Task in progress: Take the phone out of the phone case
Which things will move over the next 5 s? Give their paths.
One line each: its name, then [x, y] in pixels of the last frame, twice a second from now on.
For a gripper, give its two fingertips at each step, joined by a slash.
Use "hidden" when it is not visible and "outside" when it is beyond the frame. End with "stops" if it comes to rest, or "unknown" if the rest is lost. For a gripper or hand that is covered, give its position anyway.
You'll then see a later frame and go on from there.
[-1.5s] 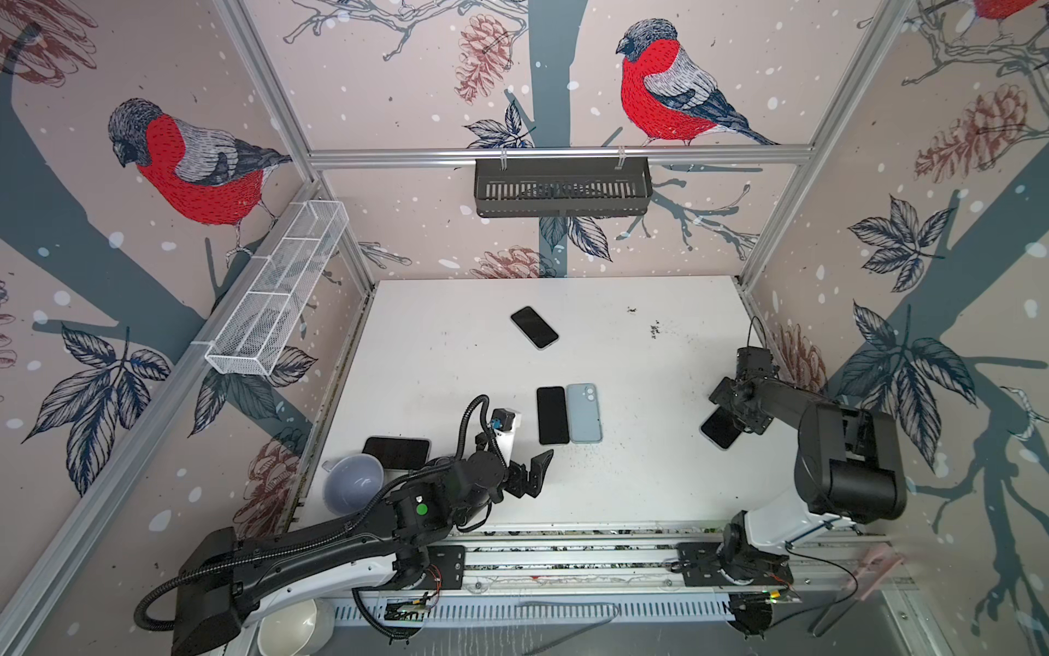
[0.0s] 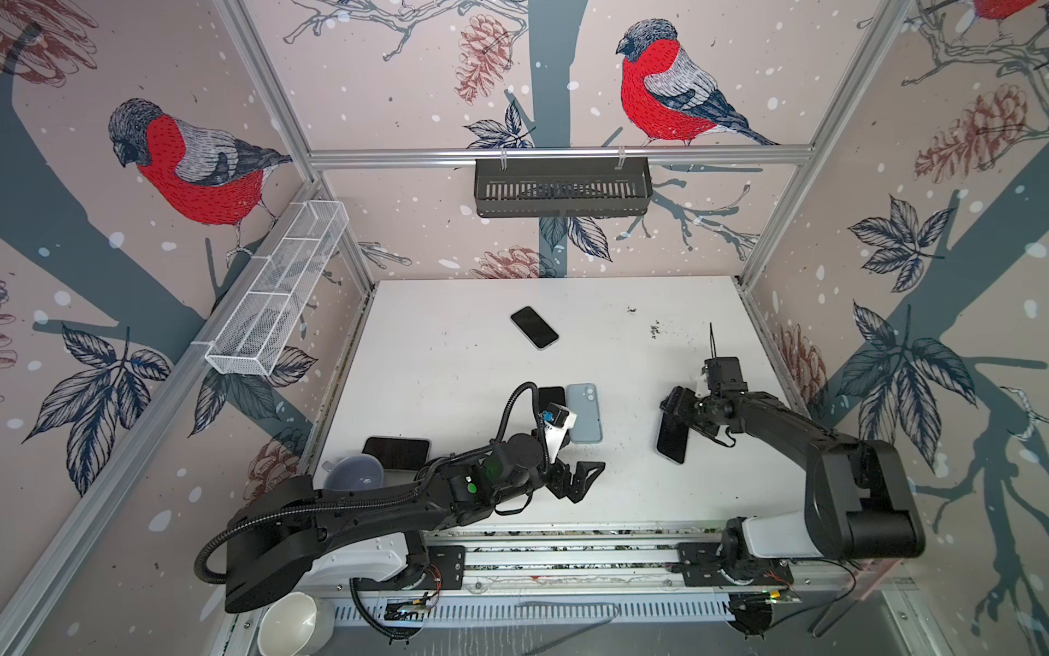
black phone: [674, 433] [662, 431] [650, 428] [639, 426] [630, 419] [620, 409] [598, 409] [587, 413] [590, 419] [592, 423] [588, 413]
light blue phone case: [674, 433] [662, 431] [650, 428] [639, 426] [630, 419] [620, 409] [598, 409] [587, 413] [590, 419] [592, 423] [588, 413]
robot's left gripper: [570, 439]/[603, 465] [596, 445]/[627, 470] [617, 445]/[642, 464] [623, 442]/[638, 451] [626, 440]/[629, 442] [613, 425]/[616, 427] [584, 418]/[587, 422] [578, 431]/[581, 436] [581, 436]/[584, 441] [584, 436]/[586, 441] [574, 407]/[589, 436]
robot's right gripper: [664, 403]/[687, 418] [647, 405]/[670, 419] [633, 393]/[655, 404] [623, 392]/[646, 401] [615, 393]/[638, 397] [622, 385]/[649, 376] [613, 407]/[631, 369] [607, 442]/[607, 393] [605, 439]/[601, 413] [603, 428]/[602, 424] [597, 417]/[597, 413]

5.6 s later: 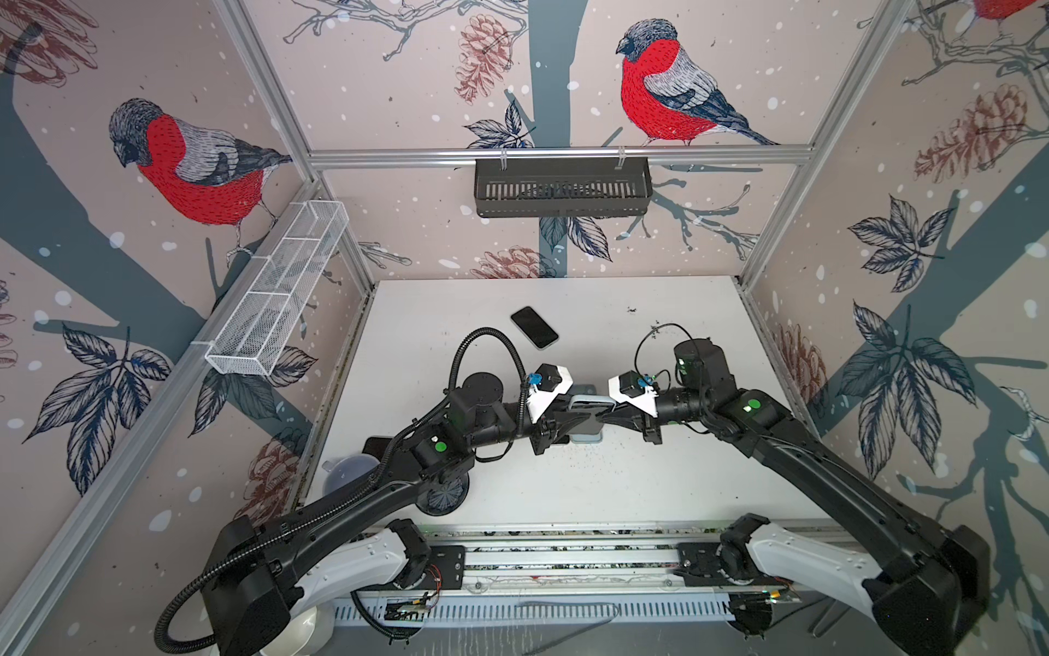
black phone: [585, 410] [590, 418] [574, 394] [557, 370] [545, 351] [548, 352] [552, 354] [553, 353] [545, 350] [537, 358] [536, 365]
light blue phone case: [585, 410] [590, 418] [574, 394] [557, 370] [545, 351] [548, 352] [552, 354] [553, 353] [545, 350] [537, 358] [536, 365]
robot's left gripper: [583, 400]/[590, 415] [589, 416]/[591, 421] [552, 379]/[555, 382] [520, 351]/[522, 350] [528, 349]/[528, 347] [531, 350]/[531, 348] [532, 350]/[532, 349] [532, 350]/[532, 349] [531, 345]/[531, 343] [516, 342]/[517, 341] [517, 354]/[518, 353]
robot's right gripper: [597, 417]/[596, 413] [597, 426]/[597, 422] [601, 402]/[620, 360] [621, 367]/[642, 357] [603, 390]/[608, 382] [580, 399]/[582, 392] [577, 394]/[578, 389] [576, 390]/[576, 390] [571, 397]/[580, 388] [601, 399]/[623, 377] [574, 408]/[586, 389]

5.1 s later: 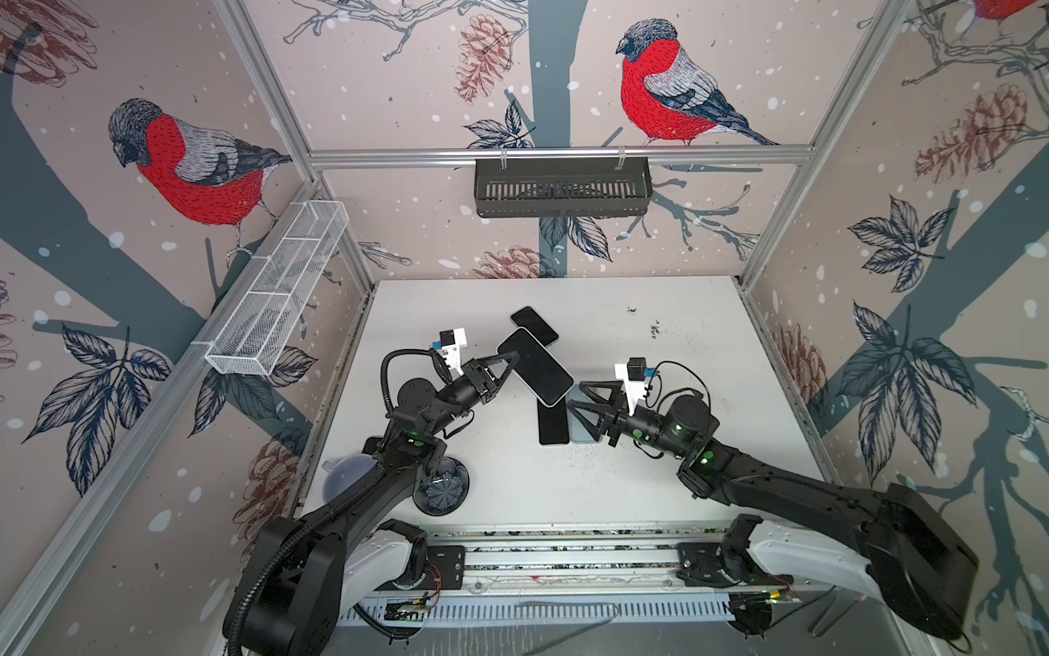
black phone: [536, 366] [534, 364] [533, 359] [541, 363] [540, 354] [539, 362] [538, 386] [540, 393] stops
light blue phone case: [536, 366] [534, 364] [533, 359] [541, 363] [540, 354] [539, 362] [538, 386] [540, 393] stops
robot's left gripper: [517, 355]/[517, 354] [515, 354]/[515, 353] [514, 350]/[515, 348] [520, 351]/[520, 349] [526, 334]/[528, 334] [529, 346]/[531, 348] [530, 371]/[531, 375] [533, 377]/[534, 381] [537, 380]/[538, 384] stops
robot's right gripper: [569, 404]/[579, 386] [547, 401]/[550, 393] [545, 402]/[545, 401] [561, 396]/[570, 386] [598, 385]/[621, 365] [592, 395]/[611, 367] [581, 416]/[588, 383] [567, 430]/[568, 398] [561, 429]/[560, 403] [558, 425]/[557, 407] [560, 422]/[560, 422]

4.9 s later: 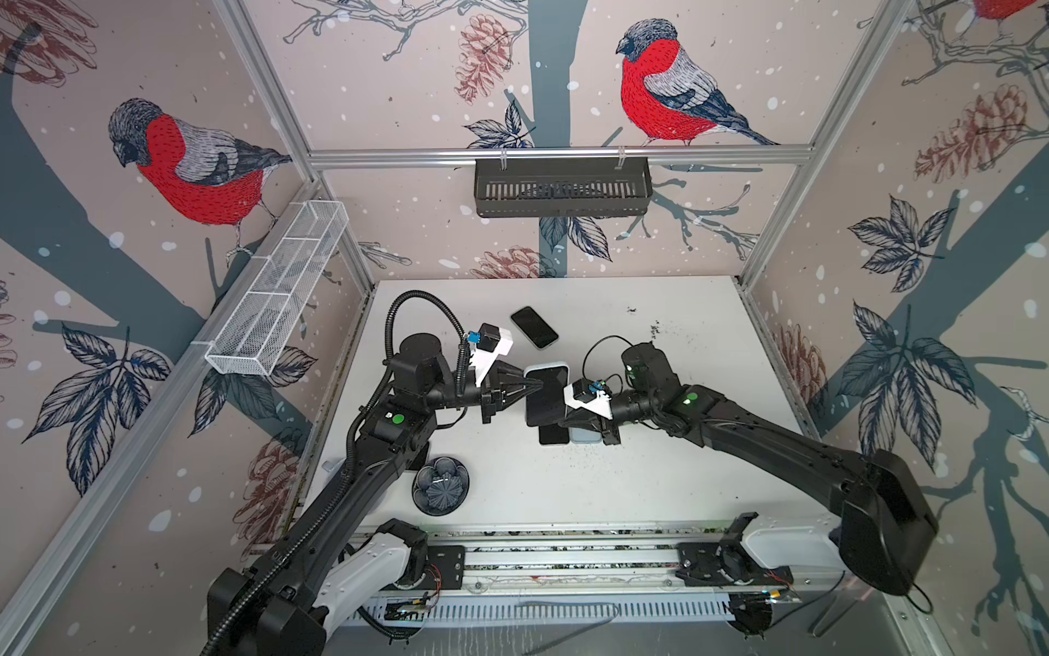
black phone: [547, 395] [548, 397] [549, 398] [550, 399] [550, 395] [548, 386] [546, 376] [543, 367] stops
light blue phone case: [547, 395] [548, 397] [549, 398] [550, 399] [550, 395] [548, 386] [546, 376] [543, 367] stops
robot's left gripper: [541, 380]/[542, 384] [544, 381]/[545, 384] [543, 381]/[544, 385] [543, 381]/[544, 385] [546, 386]/[547, 390] [551, 375]/[552, 379] [542, 360]/[543, 362] [525, 341]/[525, 340] stops
robot's right gripper: [559, 421]/[559, 421] [563, 420]/[563, 401] [566, 429]/[564, 405] [565, 430]/[563, 409] [563, 424]/[563, 421] [552, 408]/[552, 405] [586, 390]/[606, 365] [595, 398]/[607, 386] [578, 414]/[582, 400] [575, 409]/[580, 397] [577, 405]/[582, 393]

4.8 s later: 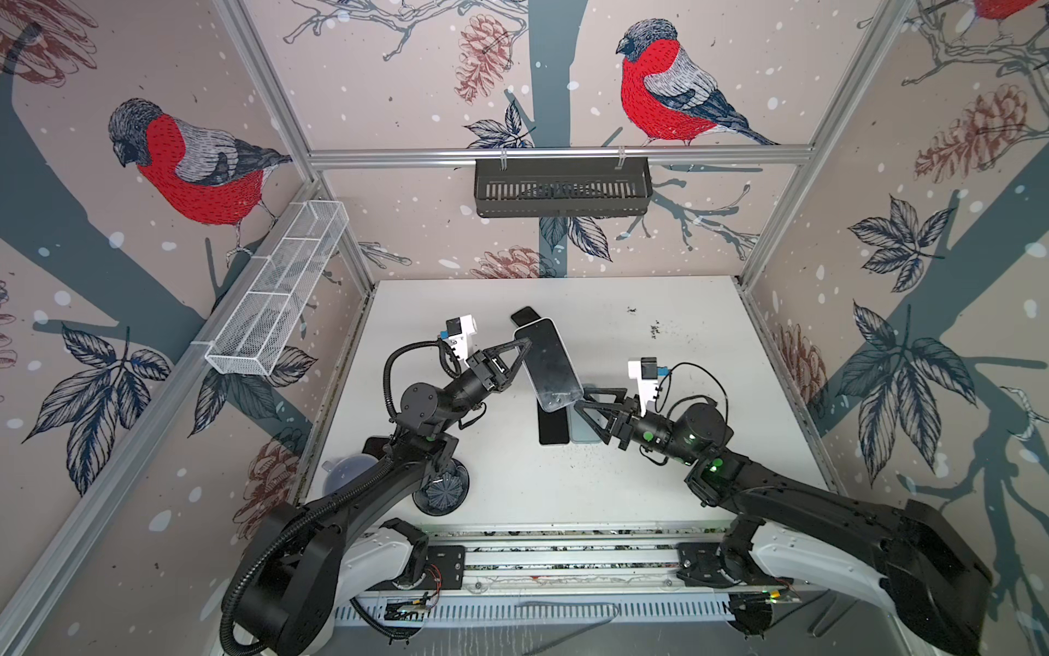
black phone: [547, 364] [551, 364] [558, 370] [566, 375] [587, 380] [608, 384] [613, 391] hidden hidden hidden hidden
light blue phone case: [547, 364] [551, 364] [558, 370] [566, 375] [587, 380] [608, 384] [614, 391] [621, 395] [631, 399] [641, 406] [649, 404]
robot's left gripper: [530, 341]/[529, 340] [534, 342]/[533, 341] [538, 345]/[538, 344] [543, 351]/[542, 350] [544, 360]/[549, 351] [576, 360]/[608, 372] [605, 391]/[634, 418] [607, 394]/[629, 417] [617, 405]/[619, 407] [622, 401]/[625, 405] [606, 393]/[609, 397]
robot's right gripper: [577, 405]/[583, 393] [577, 403]/[582, 392] [580, 395]/[584, 387] [583, 394]/[583, 394] [605, 398]/[605, 398] [627, 402]/[627, 402] [627, 406]/[628, 406] [628, 409]/[629, 409] [629, 413]/[629, 413] [639, 422]/[639, 422] [661, 426]/[662, 426]

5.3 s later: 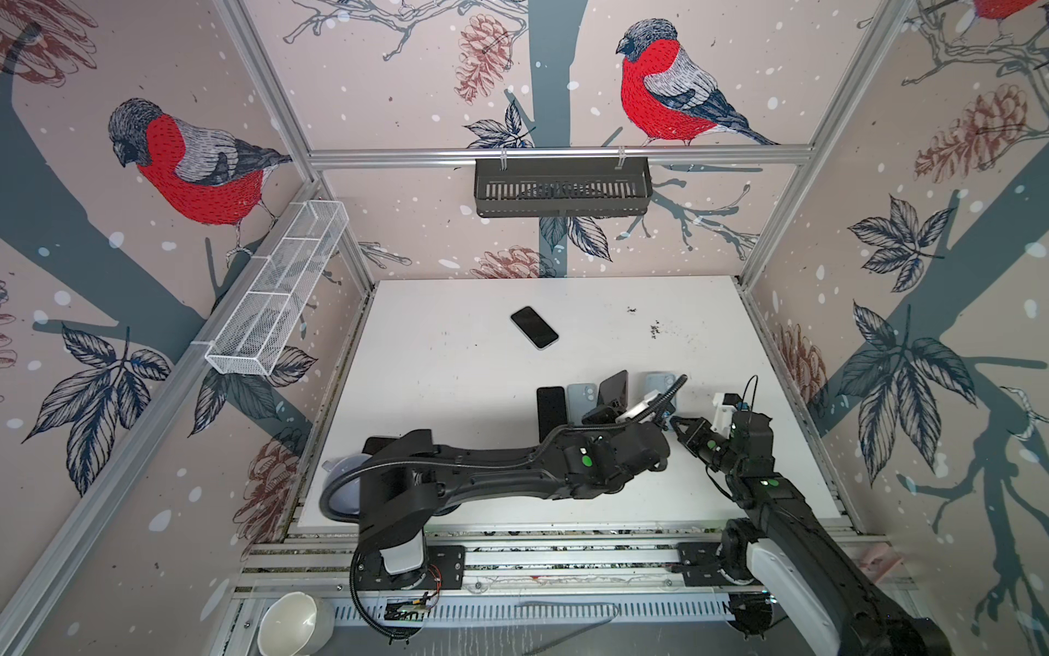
black phone: [613, 397] [623, 408] [620, 410] [617, 411] [615, 412] [615, 412] [615, 412] [612, 412] [601, 412] [590, 412] [588, 412]
light blue phone case: [659, 400] [664, 402] [662, 410] [663, 412] [664, 415] [657, 414] [651, 413] [643, 411] [631, 410] [619, 408] [618, 408]
black phone: [552, 415] [552, 415] [552, 415] [552, 415] [552, 415] [552, 415] [552, 415] [550, 415] [538, 415] [526, 417] [524, 417]
light blue phone case: [584, 413] [584, 413] [584, 413] [584, 413] [584, 413] [583, 413] [582, 413] [580, 413] [569, 413] [559, 413] [557, 413]
robot's left gripper: [616, 400]/[618, 403] [630, 410]/[631, 413] [627, 413]/[628, 416] [625, 410]/[629, 429] [617, 405]/[627, 436] [610, 406]/[630, 439] [589, 400]/[623, 430] [549, 398]/[594, 421] [535, 400]/[581, 420] [524, 402]/[572, 420] [519, 404]/[566, 420]
robot's right gripper: [673, 418]/[673, 419] [679, 420]/[679, 421] [680, 426]/[681, 427] [682, 427]/[683, 428] [682, 429]/[682, 430] [679, 431]/[680, 432] [670, 426]/[671, 426] [660, 425]/[661, 426] [646, 424]/[646, 425] [630, 420]/[636, 424] [626, 416]/[648, 424]

